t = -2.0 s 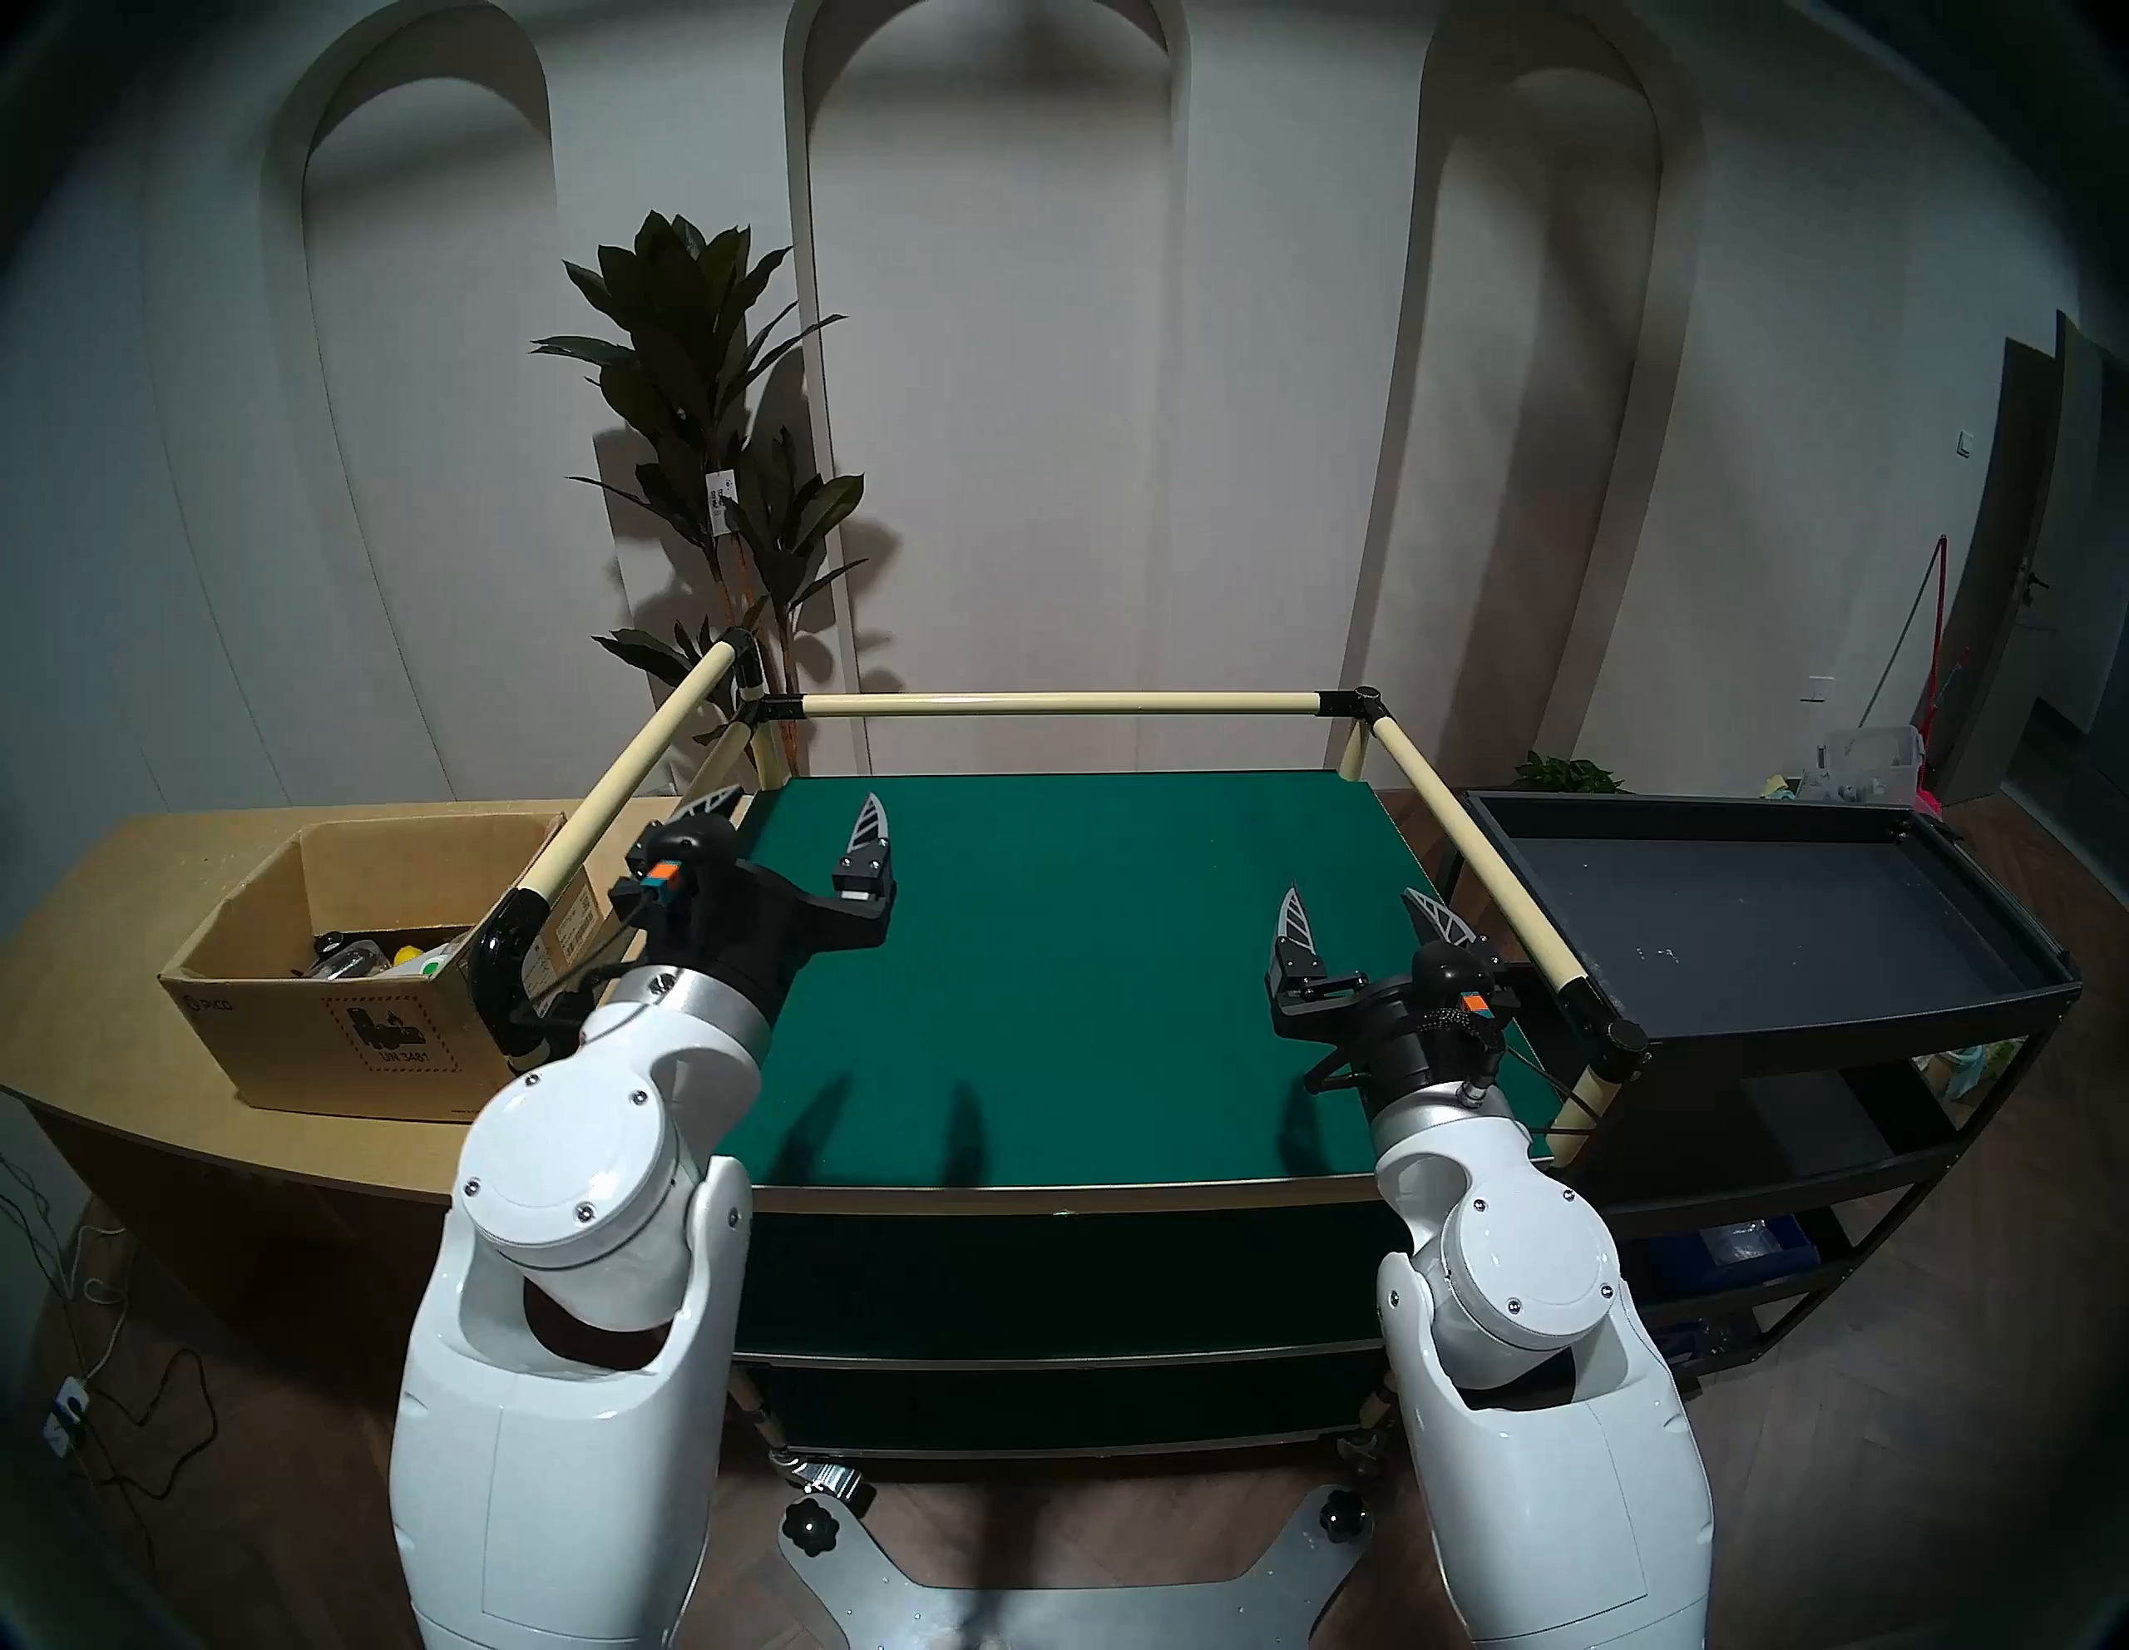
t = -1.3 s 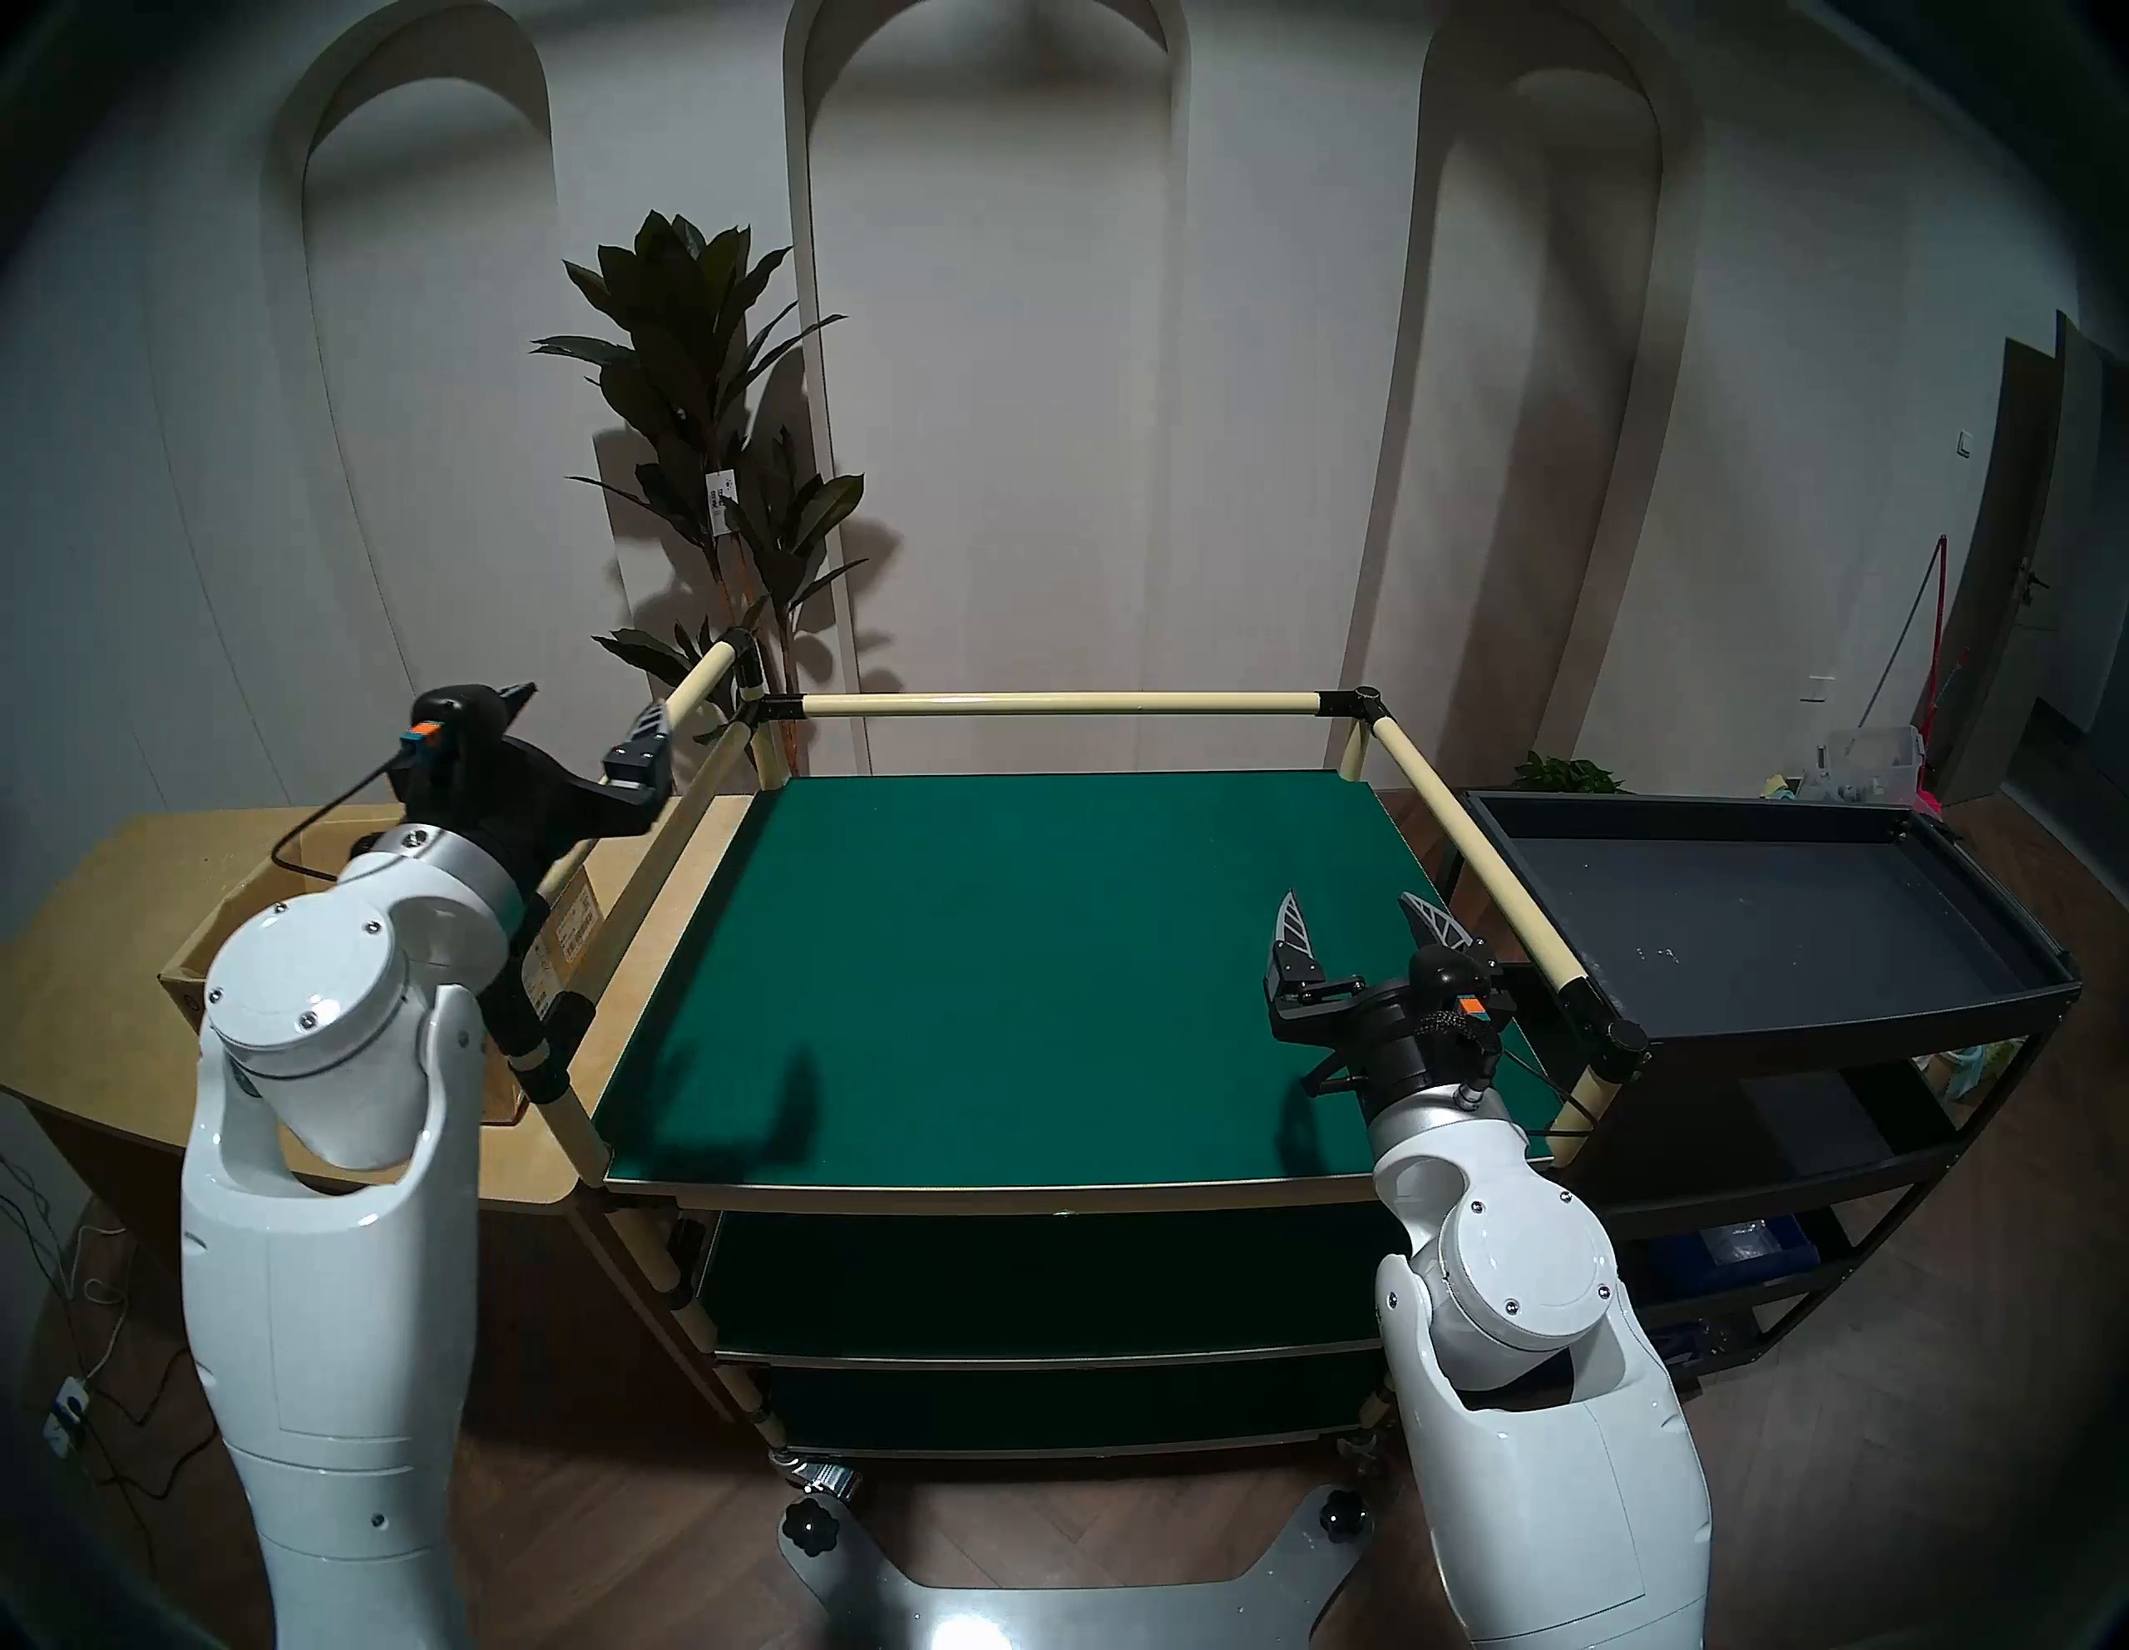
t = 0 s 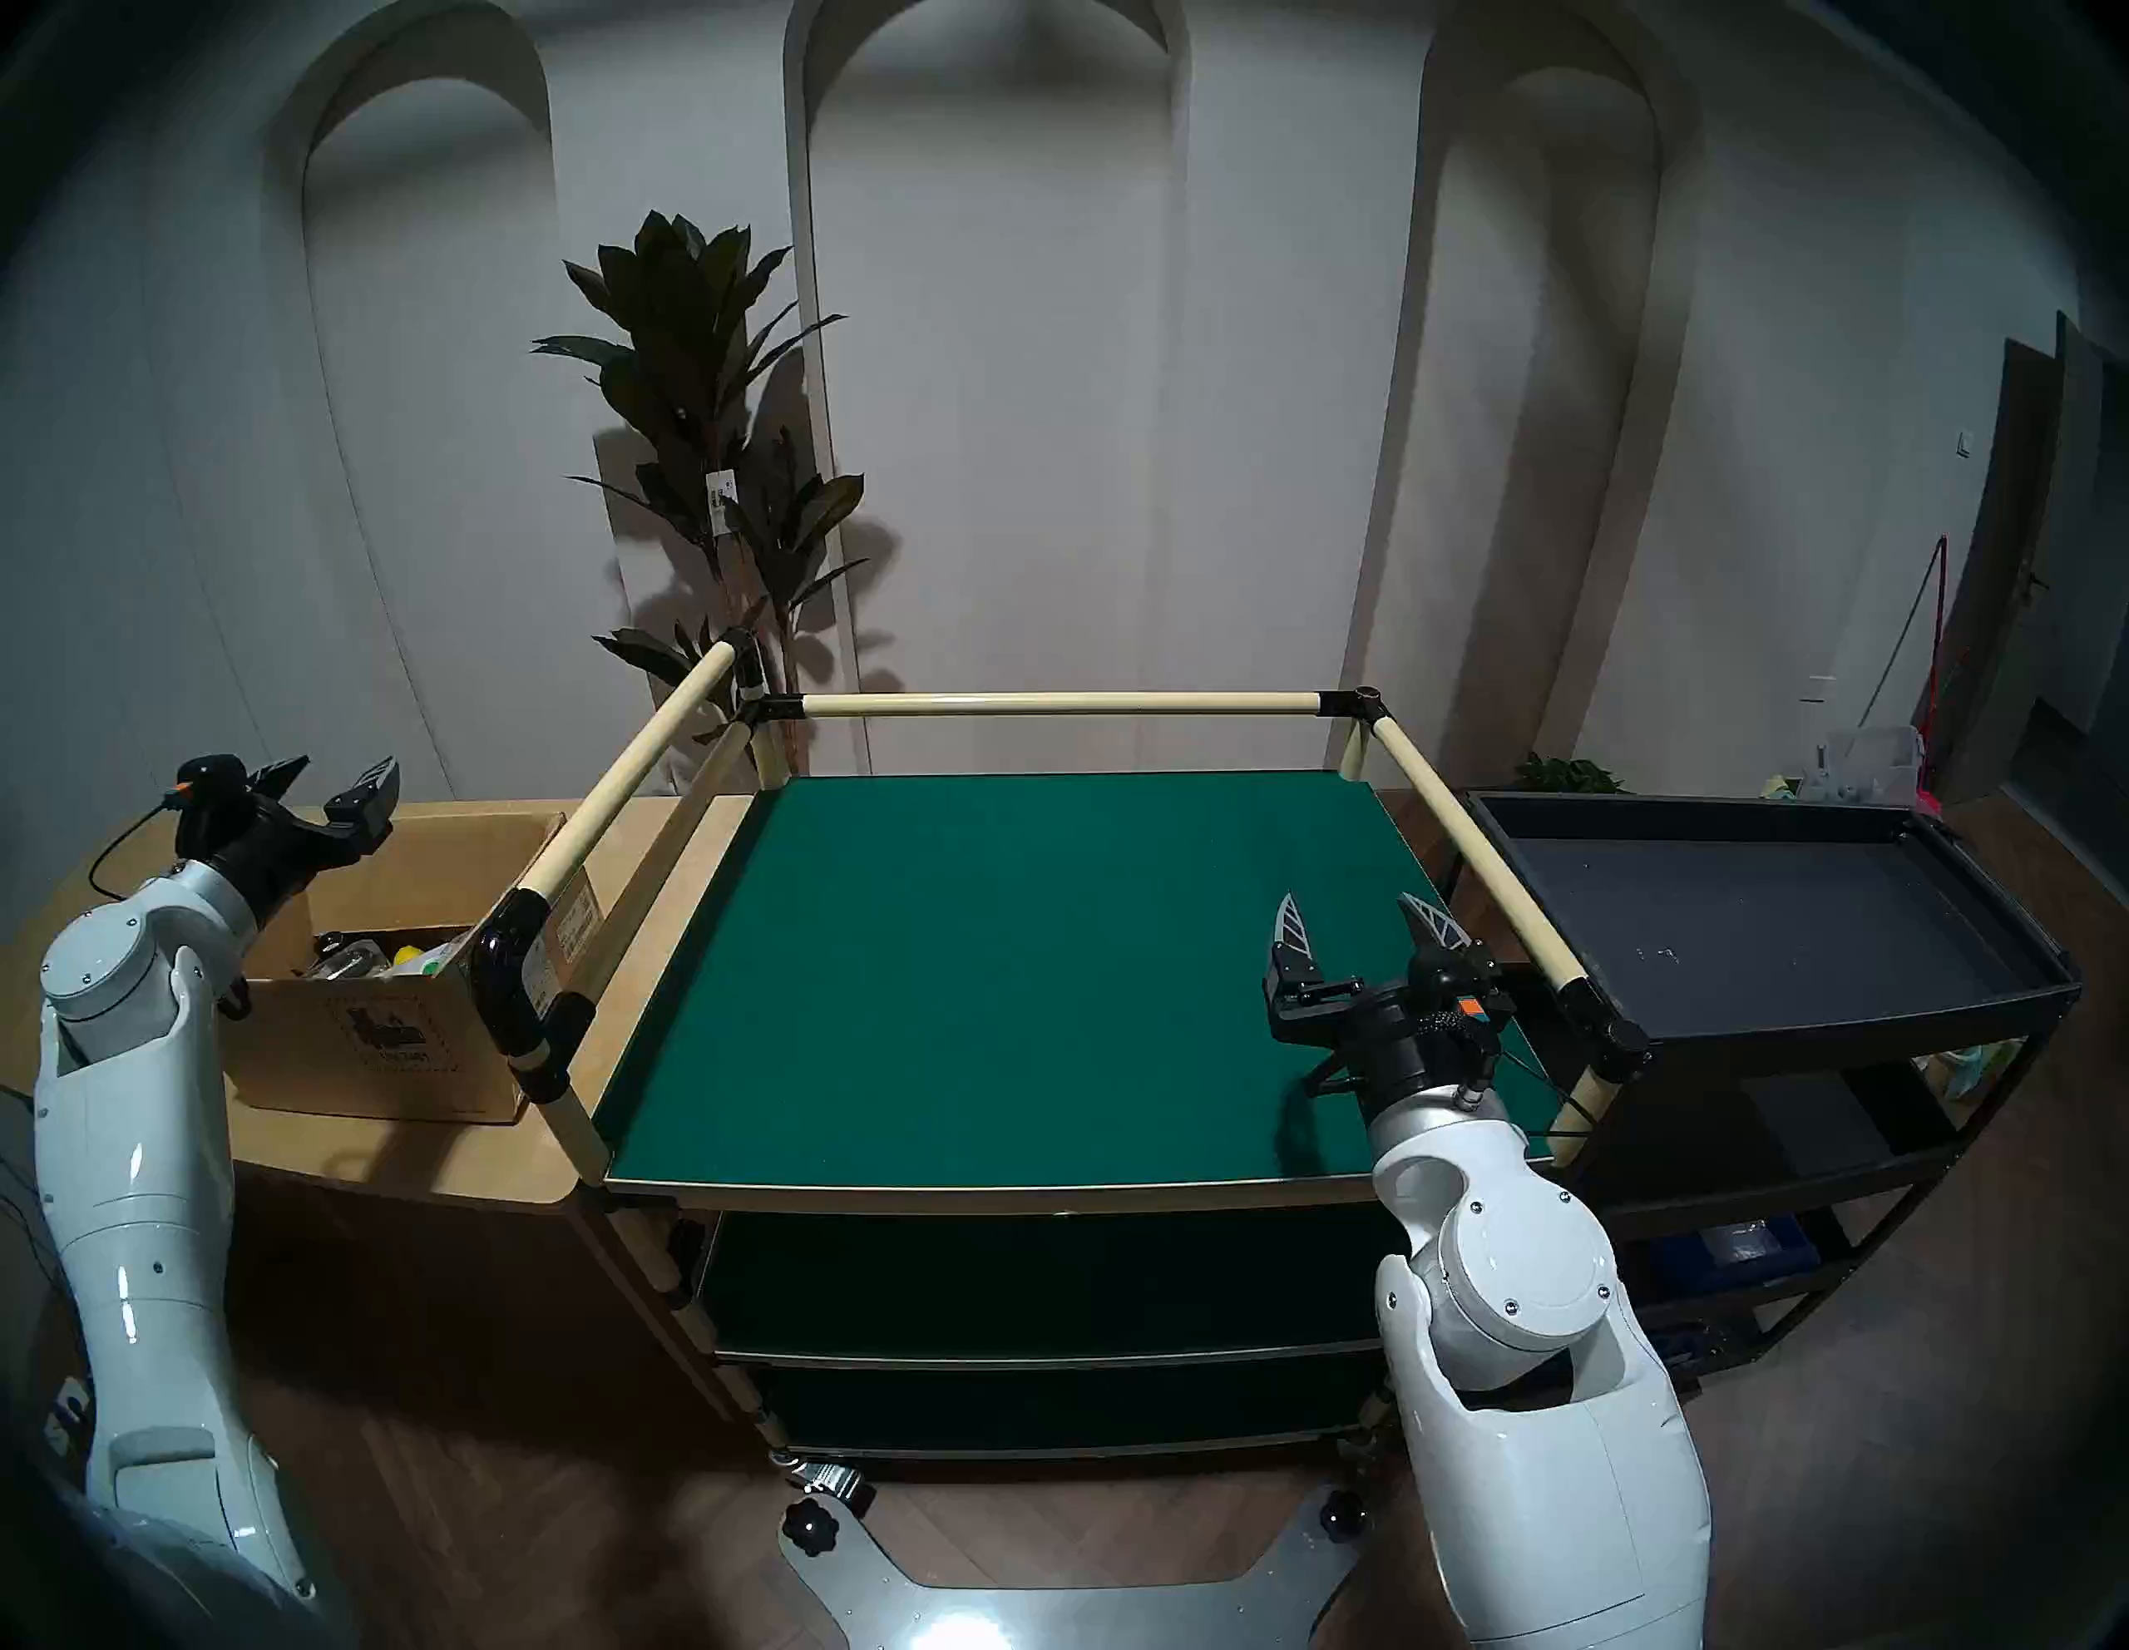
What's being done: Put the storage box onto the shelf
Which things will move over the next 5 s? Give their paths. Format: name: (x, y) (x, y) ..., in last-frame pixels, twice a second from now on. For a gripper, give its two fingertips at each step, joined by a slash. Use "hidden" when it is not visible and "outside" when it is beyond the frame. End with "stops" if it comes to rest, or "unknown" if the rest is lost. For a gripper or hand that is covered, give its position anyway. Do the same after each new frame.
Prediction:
robot's left gripper: (285, 761)/(371, 765) (303, 789)/(384, 793) (249, 771)/(325, 779) (233, 699)/(305, 732) (221, 650)/(275, 713) (263, 818)/(280, 907) (248, 938)/(229, 1036) (260, 960)/(217, 1053) (265, 953)/(216, 1040) (304, 978)/(255, 1064) (318, 1006)/(272, 1091)

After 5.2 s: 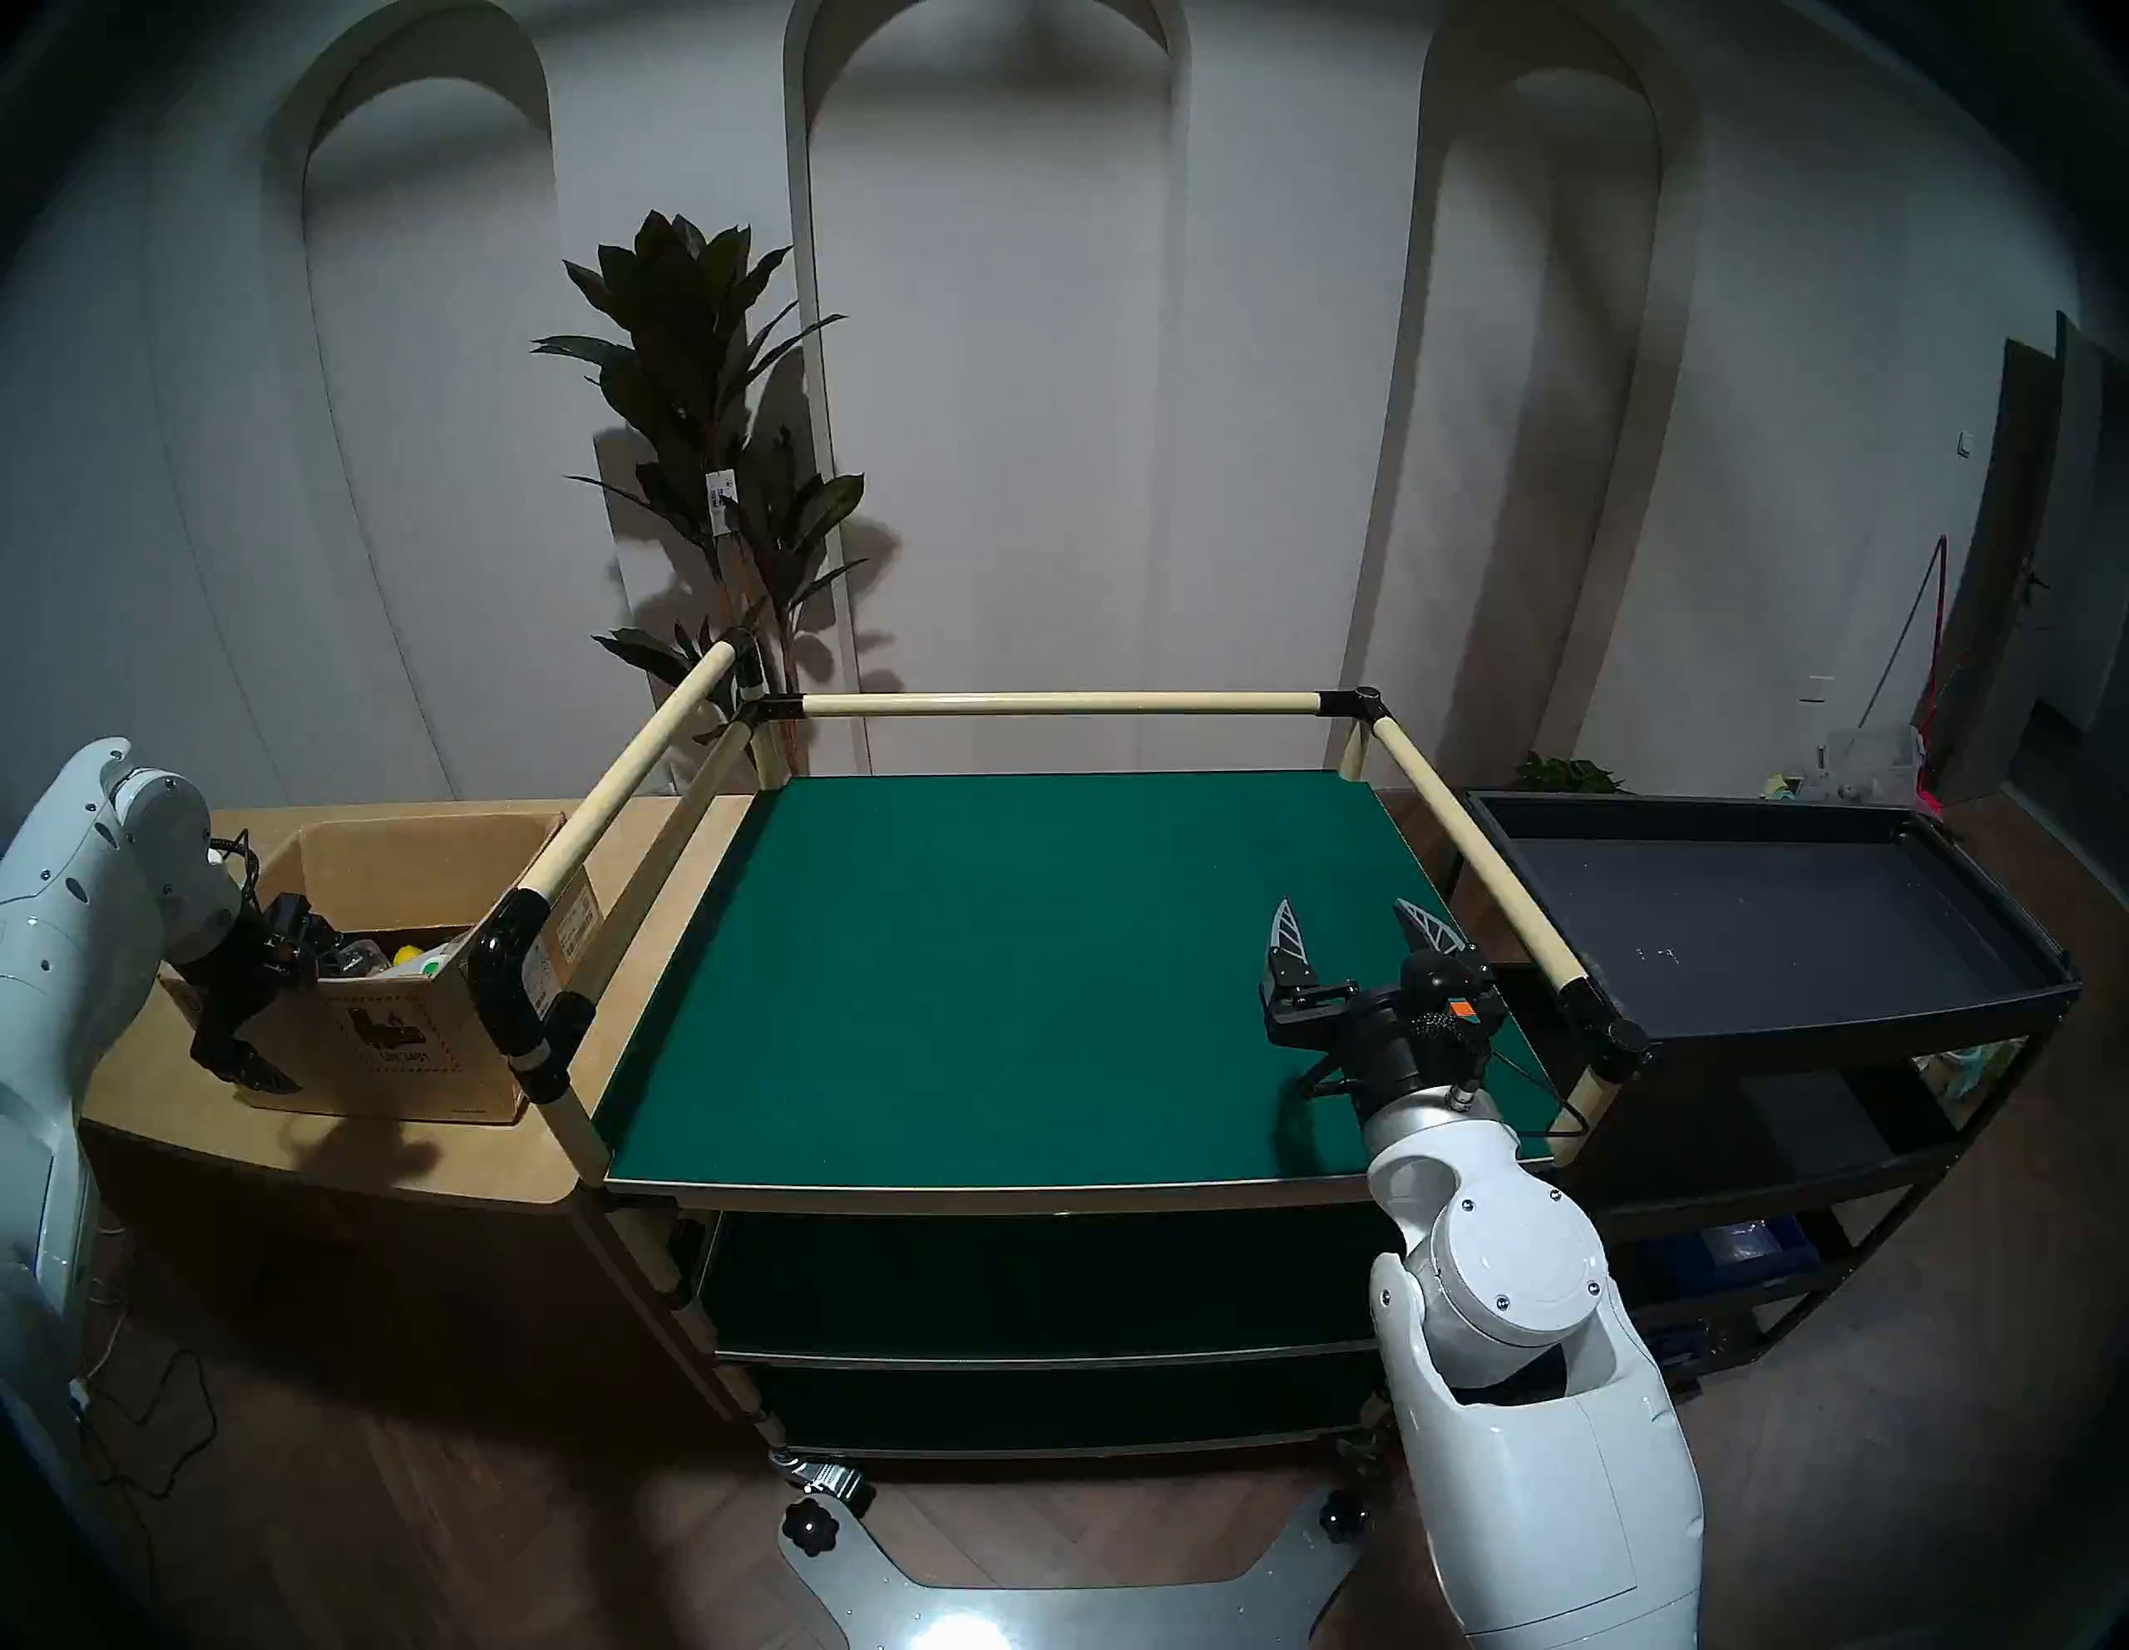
open cardboard box: (383, 961) (383, 961) (389, 971) (391, 970) (381, 951) (368, 910) (355, 858) (342, 806) (337, 763) (337, 723) (339, 682)
robot's left gripper: (320, 1014)/(277, 1098) (338, 1029)/(301, 1112) (353, 1034)/(320, 1116) (344, 1055)/(337, 1075) (350, 1023)/(345, 1043) (336, 990)/(332, 1006) (302, 954)/(297, 970) (292, 883)/(288, 899) (292, 835)/(287, 851) (270, 802)/(264, 819) (284, 750)/(278, 767)

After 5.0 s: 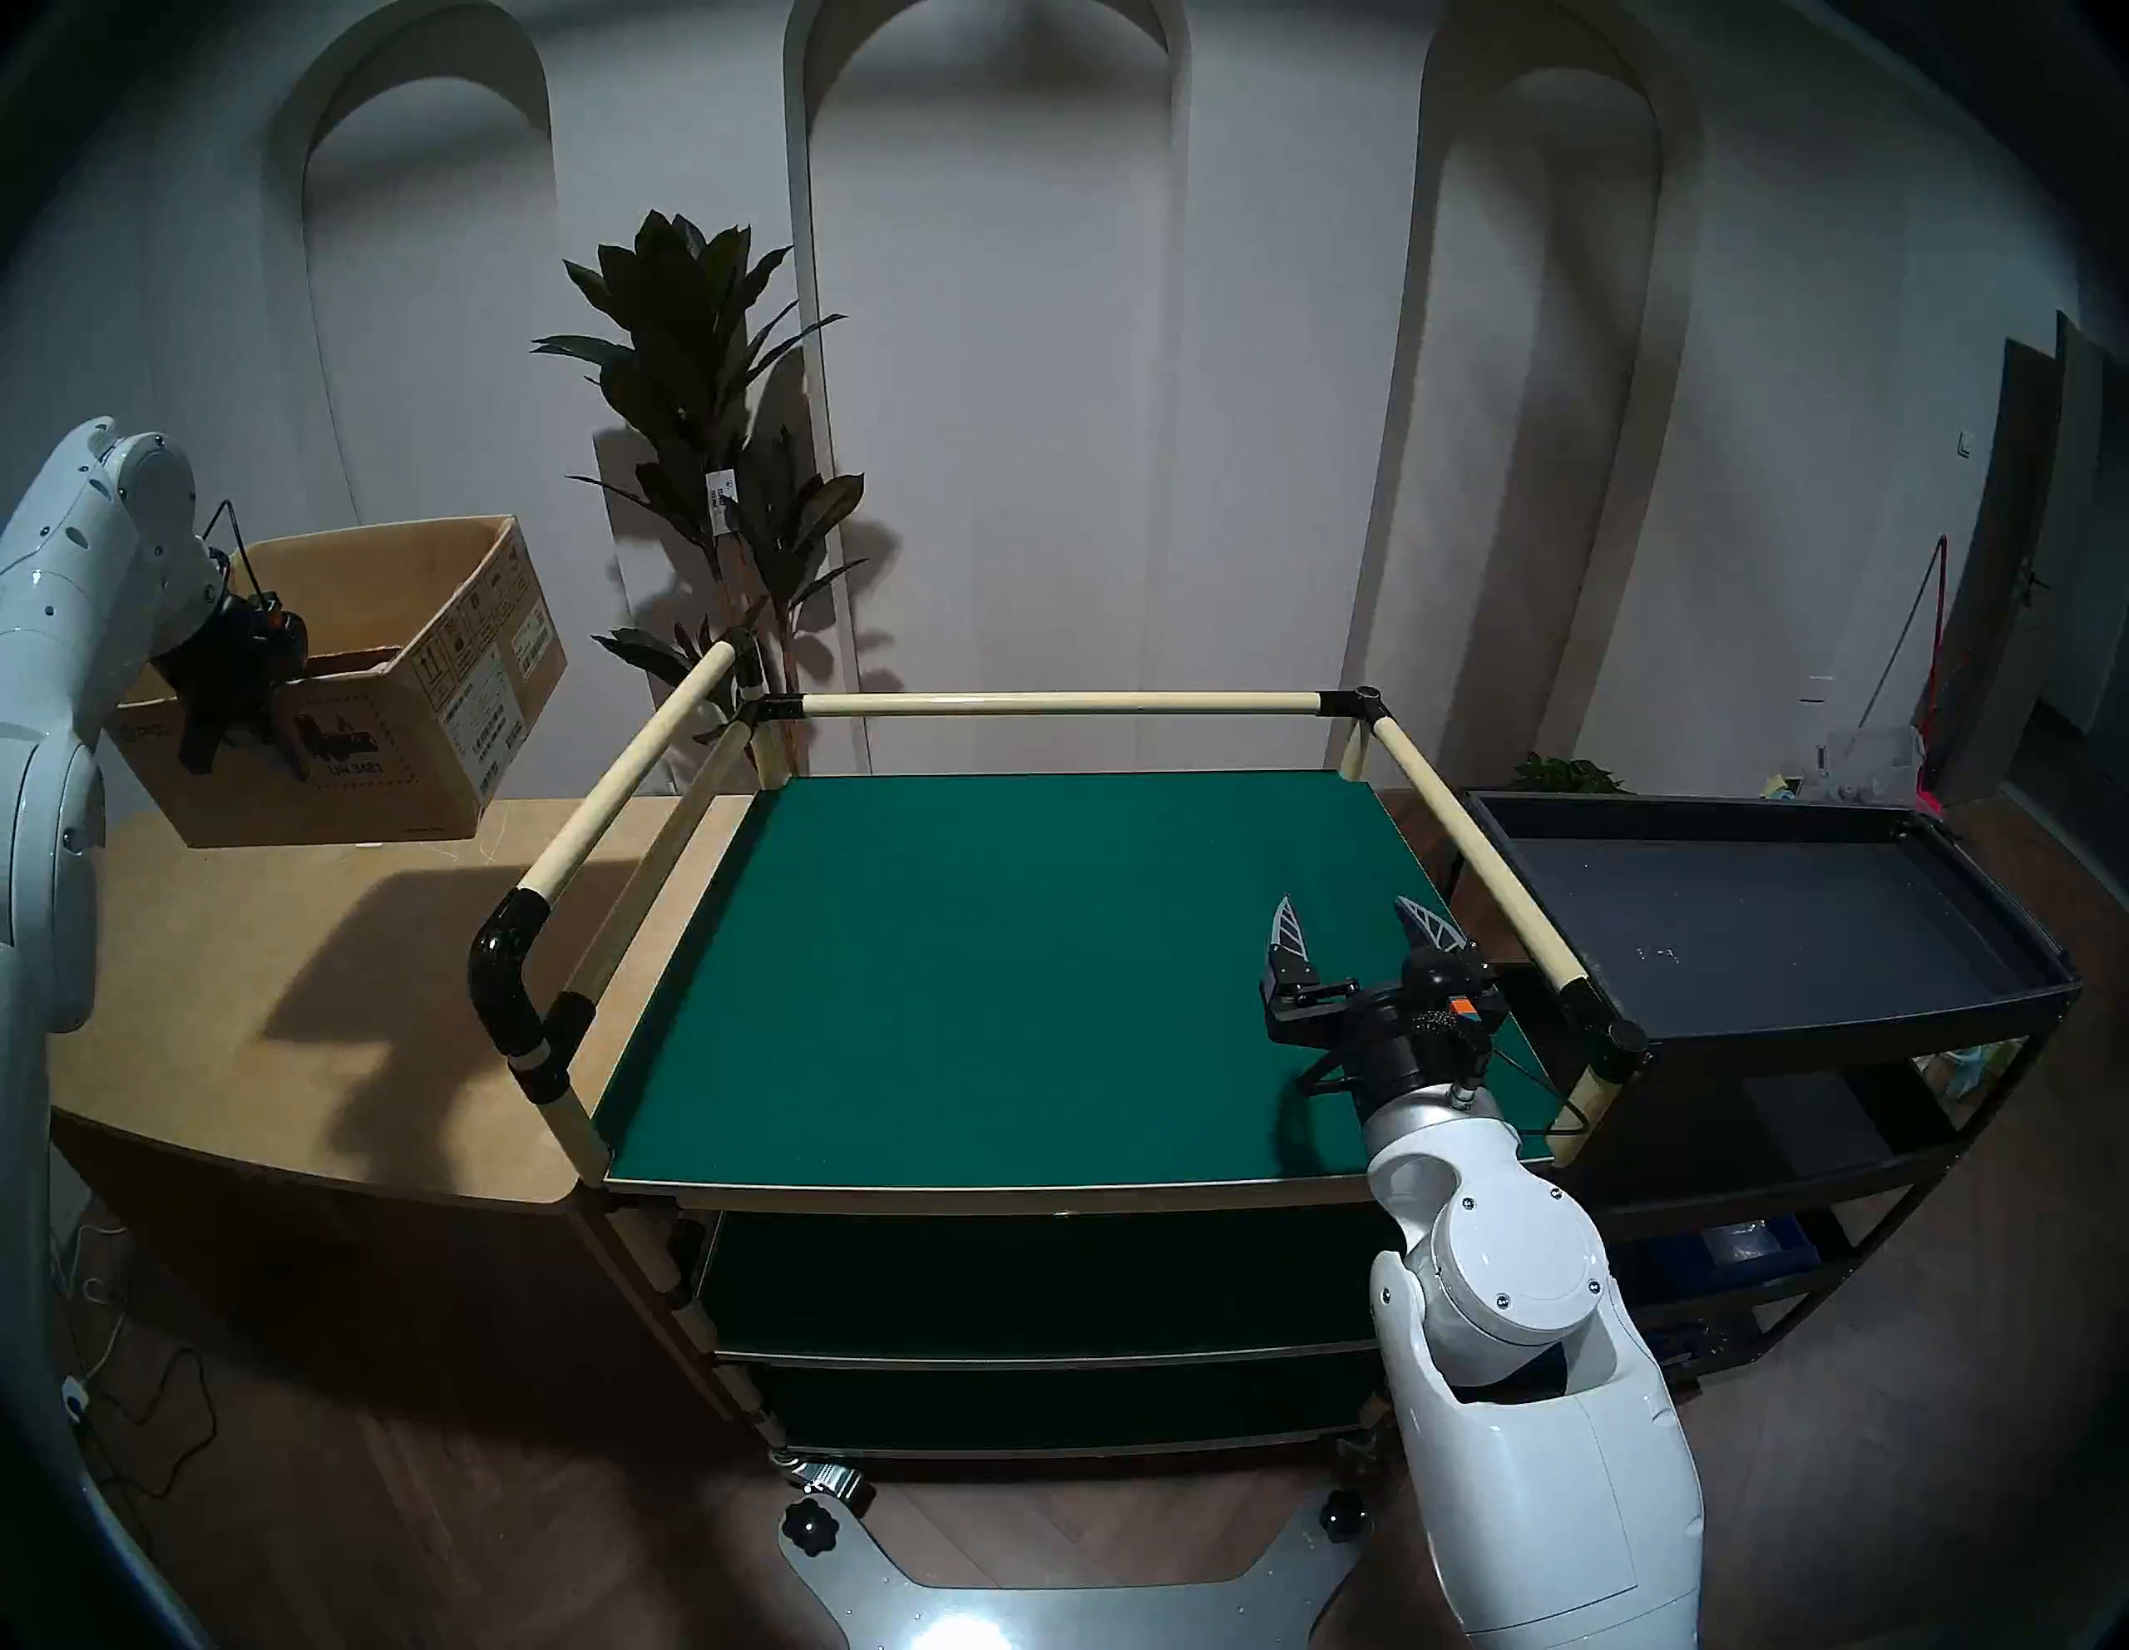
open cardboard box: (339, 682) (365, 632) (397, 585) (457, 552) (558, 533) (680, 524) (770, 537) (852, 555) (916, 620) (957, 705) (988, 762)
robot's left gripper: (284, 750)/(278, 767) (298, 704)/(292, 721) (336, 653)/(329, 670) (409, 616)/(403, 632) (514, 588)/(508, 604) (657, 568)/(653, 583) (773, 555)/(770, 569) (866, 560)/(866, 574) (935, 629)/(936, 641) (984, 702)/(986, 713) (1034, 785)/(1037, 795)

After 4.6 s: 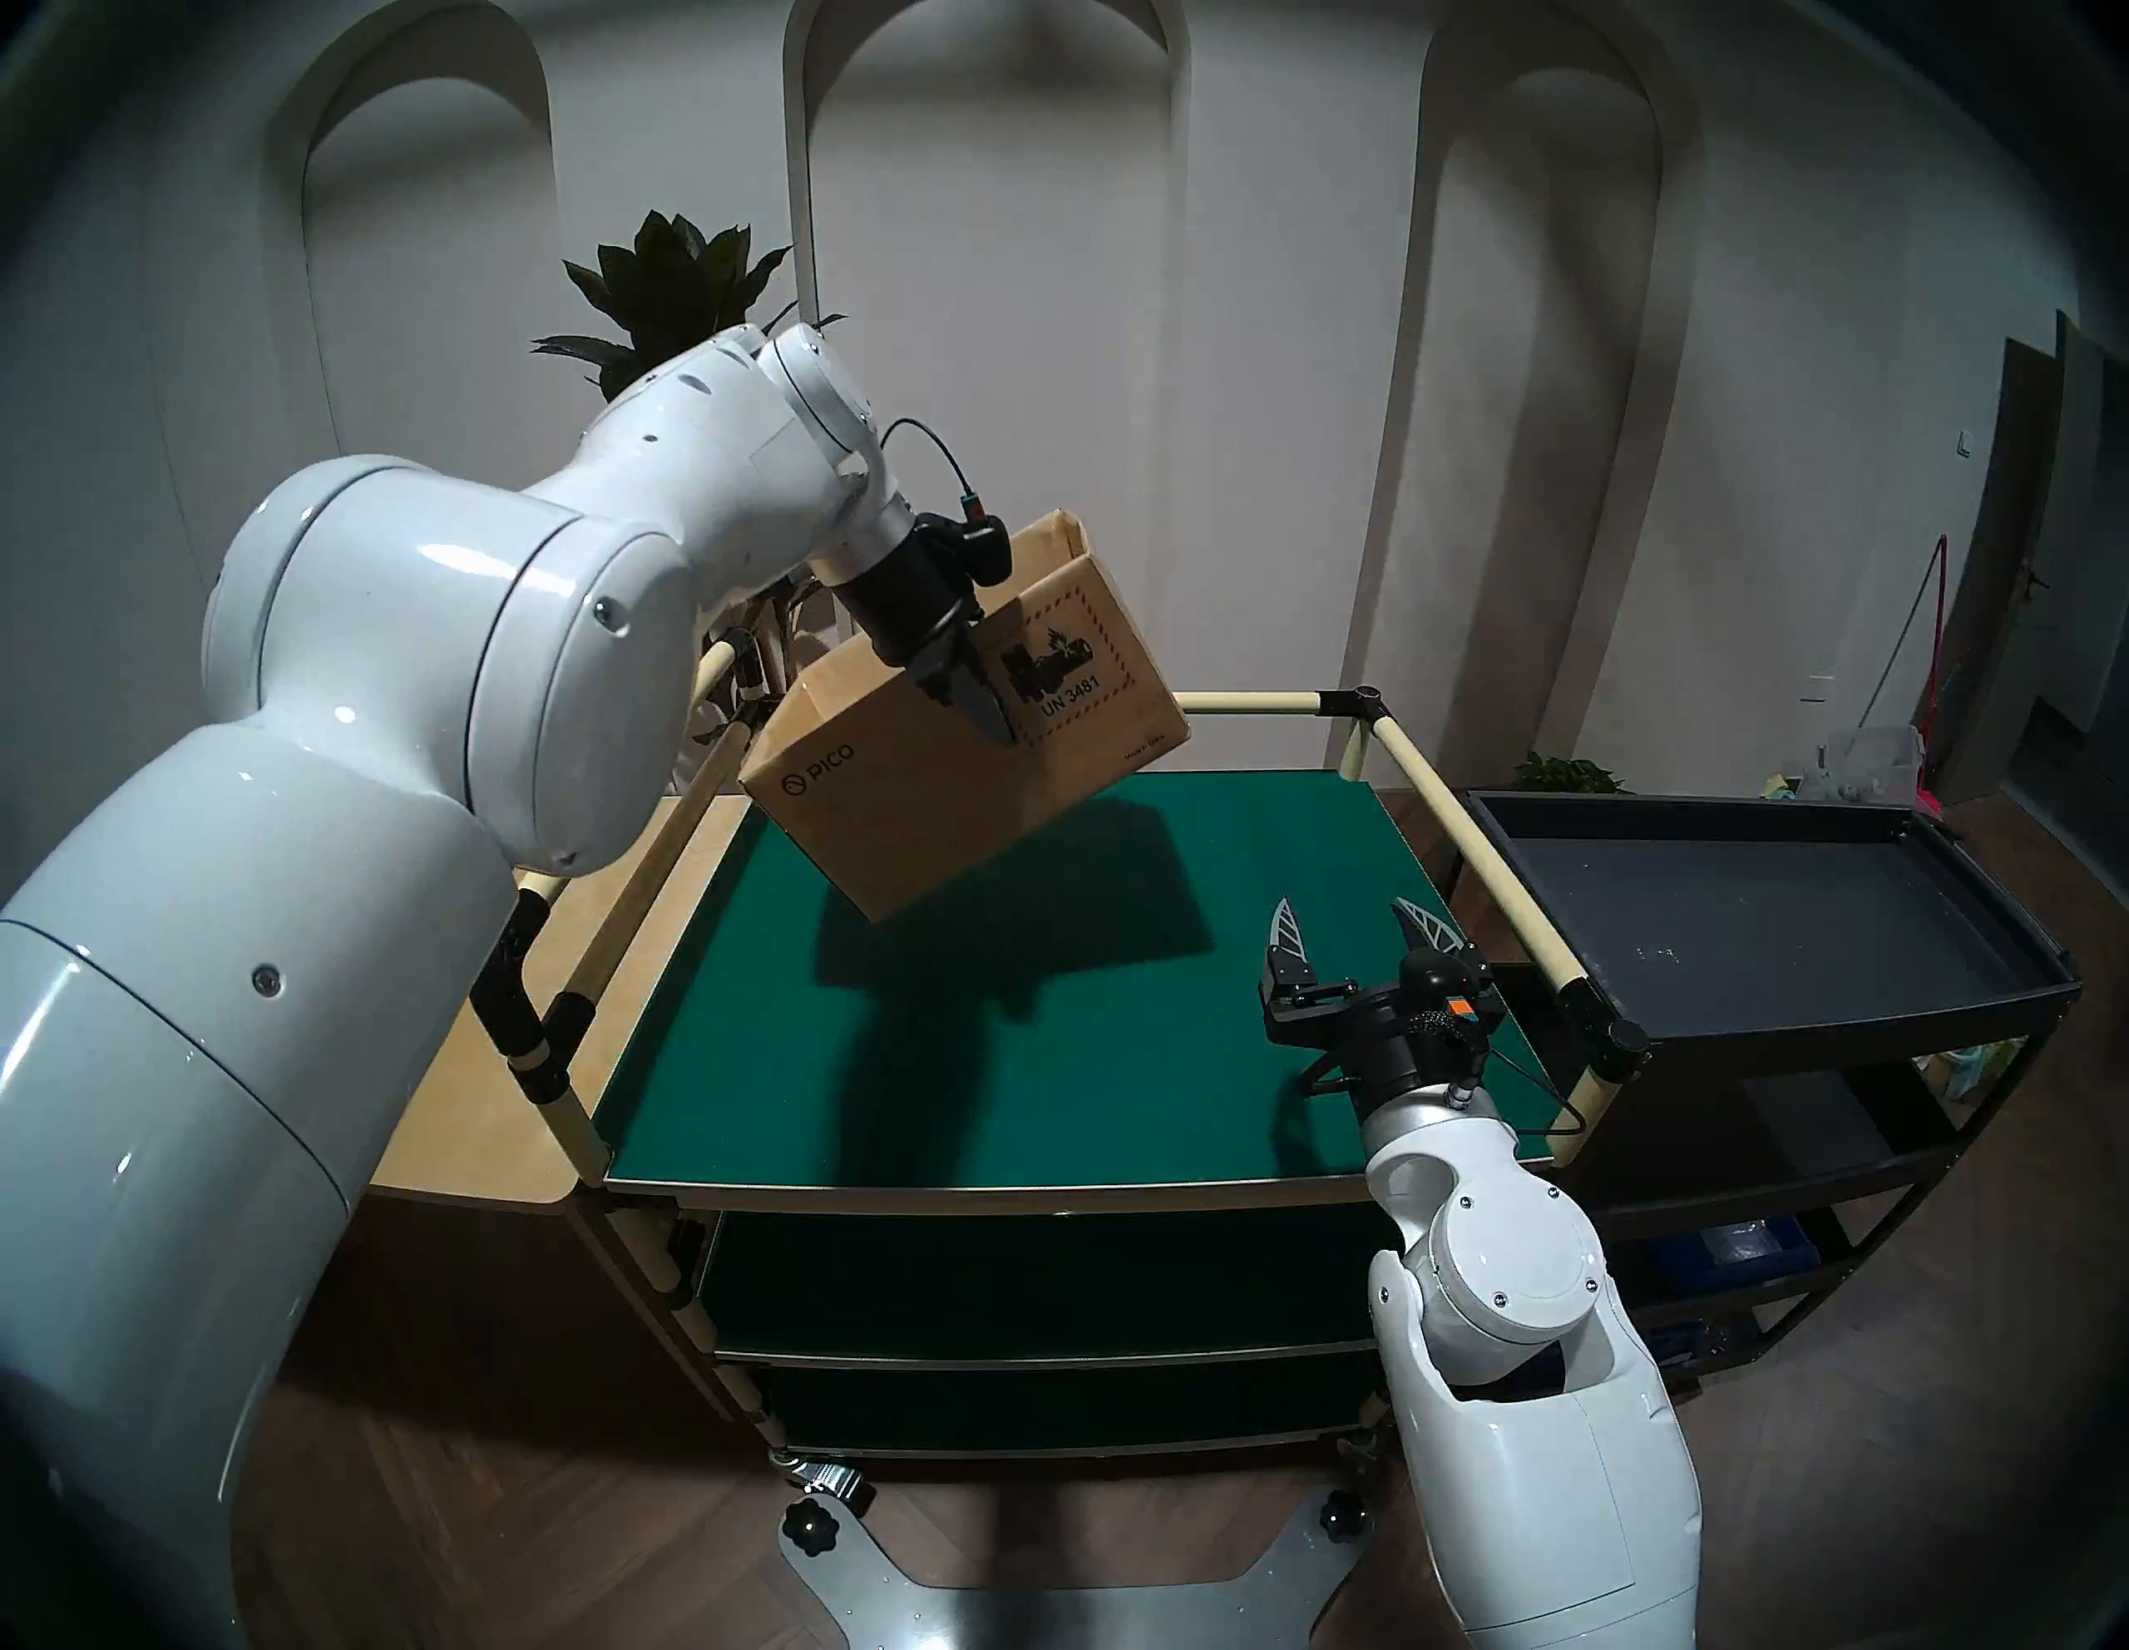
open cardboard box: (965, 722) (993, 772) (1022, 822) (1041, 849) (1058, 872) (1073, 889) (1084, 899) (1083, 904) (1070, 902) (1064, 886) (1064, 875)
robot's left gripper: (993, 719)/(996, 730) (1040, 799)/(1042, 810) (1068, 840)/(1071, 851) (1088, 876)/(1092, 886) (1110, 914)/(1114, 924) (1138, 954)/(1141, 964) (1140, 958)/(1143, 970) (1129, 955)/(1147, 1011) (1097, 926)/(1112, 982) (1079, 815)/(1092, 873) (1053, 758)/(1068, 813)

